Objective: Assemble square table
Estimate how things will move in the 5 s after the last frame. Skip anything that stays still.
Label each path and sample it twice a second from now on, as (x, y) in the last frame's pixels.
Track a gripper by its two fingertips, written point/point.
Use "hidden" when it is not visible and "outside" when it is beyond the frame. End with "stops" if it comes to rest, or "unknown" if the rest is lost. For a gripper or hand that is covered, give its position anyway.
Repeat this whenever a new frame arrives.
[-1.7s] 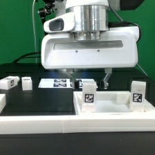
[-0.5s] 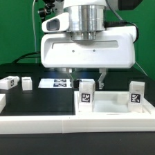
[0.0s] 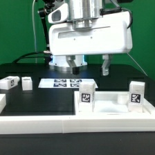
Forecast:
white square tabletop: (111, 107) (111, 107) (111, 107) (111, 107) (111, 107) (111, 107) (111, 107) (111, 106) (108, 106) (103, 105) (97, 104)
white table leg with tags: (136, 98) (136, 98) (136, 98) (136, 98) (136, 98) (136, 98) (136, 98) (136, 98) (134, 97) (131, 95) (127, 92)
gripper: (77, 75)/(101, 75) (78, 75)/(102, 75) (84, 75)/(104, 76) (87, 76)/(102, 78) (97, 78)/(103, 82) (101, 79)/(104, 84) (102, 87)/(106, 94) (99, 92)/(103, 100) (96, 95)/(97, 97) (87, 95)/(88, 95) (87, 95)/(88, 95)

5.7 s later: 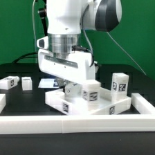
white square tabletop: (88, 101) (89, 99) (92, 97) (93, 95) (88, 93) (86, 93) (81, 94) (83, 97) (91, 99) (101, 102) (109, 105)
white table leg with tags: (91, 96) (101, 93) (112, 90) (118, 86) (115, 82) (114, 79) (106, 77) (97, 78) (103, 79) (114, 81) (123, 84)
white table leg with tags: (120, 87) (118, 83) (115, 80) (107, 77) (95, 75) (85, 74) (75, 75) (64, 78) (67, 79) (76, 82) (84, 84)
gripper: (64, 93)/(65, 93) (63, 93)/(65, 93) (62, 93)/(64, 93) (66, 95)/(68, 95) (65, 95)/(67, 95) (74, 97)/(75, 97) (71, 98)/(72, 97) (92, 105)/(92, 104) (95, 106)/(94, 105) (118, 113)/(117, 112) (120, 113)/(118, 110)

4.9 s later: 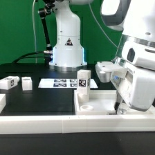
gripper: (120, 113)/(119, 112) (114, 101)/(109, 92) (79, 75)/(77, 67) (69, 76)/(74, 69) (30, 78)/(47, 72) (28, 78)/(50, 76) (22, 77)/(44, 76) (24, 78)/(46, 76) (21, 82)/(42, 80) (18, 84)/(39, 82) (17, 84)/(38, 82)

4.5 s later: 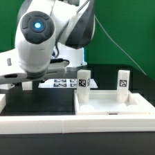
white table leg with tags: (27, 83) (27, 83) (27, 83) (27, 83) (31, 83) (37, 80) (42, 76) (44, 72) (46, 71) (50, 69) (56, 68)
gripper: (18, 84)/(39, 82) (17, 84)/(38, 82) (18, 86)/(37, 83) (20, 86)/(37, 83) (24, 85)/(33, 84) (34, 79)/(43, 77) (35, 80)/(44, 79) (36, 70)/(46, 69) (40, 64)/(51, 64) (46, 62)/(58, 62) (50, 62)/(62, 62)

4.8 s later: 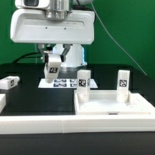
white table leg with tags: (52, 68) (61, 68) (66, 68) (74, 72) (99, 75) (112, 77) (124, 77) (135, 80) (134, 80) (136, 84) (137, 88)
gripper: (47, 62)/(58, 62) (61, 60)/(73, 59) (61, 61)/(73, 61) (69, 62)/(81, 63) (92, 65)/(104, 66) (100, 67)/(113, 67) (122, 67)/(136, 66) (127, 71)/(139, 70) (127, 70)/(140, 70) (130, 73)/(142, 72) (132, 79)/(144, 79)

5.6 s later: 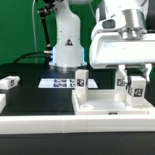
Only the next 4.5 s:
gripper: (131, 84)/(143, 84) (131, 84)/(143, 84) (124, 84)/(150, 83) (126, 72)/(153, 71) (123, 79)/(150, 77) (126, 84)/(153, 80) (123, 86)/(149, 82) (130, 85)/(142, 83) (130, 84)/(144, 84) (130, 84)/(143, 85)

